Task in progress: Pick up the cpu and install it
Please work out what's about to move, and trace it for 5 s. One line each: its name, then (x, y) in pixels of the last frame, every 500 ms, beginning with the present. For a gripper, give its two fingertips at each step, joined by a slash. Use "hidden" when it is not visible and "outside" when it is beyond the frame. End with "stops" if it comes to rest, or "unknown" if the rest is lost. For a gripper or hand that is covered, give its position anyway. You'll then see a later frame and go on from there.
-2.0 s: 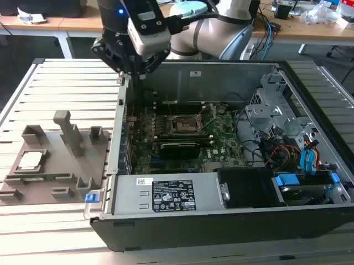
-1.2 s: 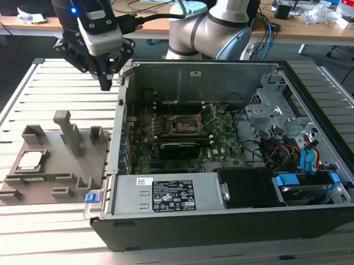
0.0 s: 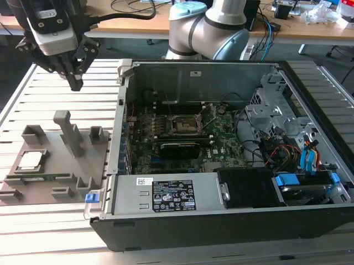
gripper: (78, 92)/(77, 92) (67, 92)/(66, 92) (51, 92)/(51, 92) (40, 93)/(40, 93) (31, 93)/(30, 93) (10, 95)/(9, 95) outside outside outside outside (3, 97)/outside

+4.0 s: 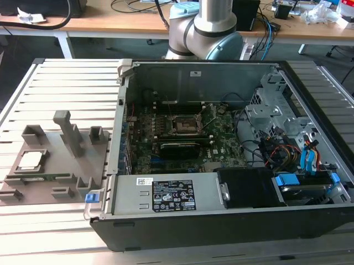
gripper: outside outside (3, 97)/outside (1, 100)/outside (2, 102)/outside (5, 105)/outside (6, 107)/outside (7, 109)/outside (9, 110)/outside (10, 113)/outside (12, 115)/outside

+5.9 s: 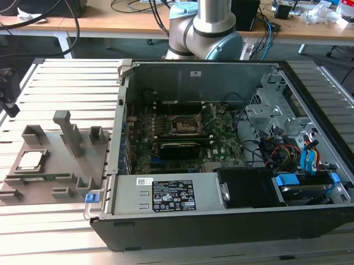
gripper: (14, 118)/outside (16, 120)/outside (16, 121)/outside (17, 123)/outside (18, 124)/outside (19, 125)/(1, 125) (21, 127)/(2, 127) (22, 128)/(3, 128) (23, 130)/(4, 130) (24, 131)/(6, 131) (25, 133)/(7, 132)

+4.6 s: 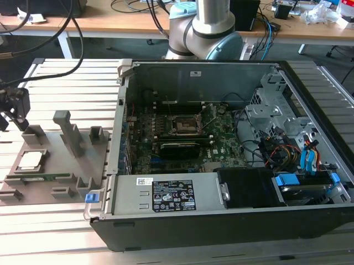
gripper: (24, 131)/(6, 131) (25, 133)/(7, 132) (26, 134)/(8, 134) (27, 135)/(9, 135) (28, 136)/(10, 136) (29, 139)/(12, 138) (30, 141)/(13, 141) (30, 143)/(12, 144) (31, 144)/(13, 145) (31, 147)/(12, 148) (31, 147)/(12, 149)

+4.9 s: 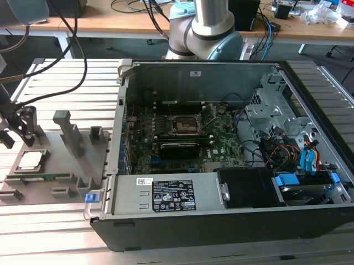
gripper: (31, 147)/(12, 149) (32, 147)/(10, 149) (35, 145)/(5, 148) (37, 148)/(8, 151) (38, 150)/(9, 153) (39, 151)/(10, 154) (40, 152)/(11, 155) (41, 154)/(13, 156) (42, 155)/(14, 158) (43, 156)/(15, 159) (43, 161)/(15, 164)

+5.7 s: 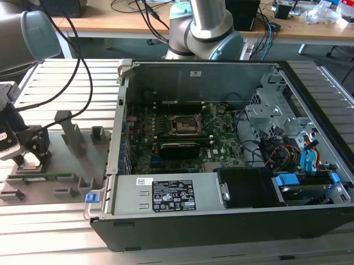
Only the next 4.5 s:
square silver CPU: (31, 160) (31, 160) (31, 160) (31, 160) (31, 160) (31, 160) (30, 158) (26, 153) (23, 150) (22, 148)
gripper: (44, 163)/(21, 165) (43, 163)/(23, 165) (43, 163)/(23, 165) (43, 163)/(23, 165) (43, 163)/(23, 165) (43, 163)/(23, 165) (42, 162)/(22, 164) (39, 158)/(19, 160) (37, 155)/(16, 157) (33, 150)/(11, 152)

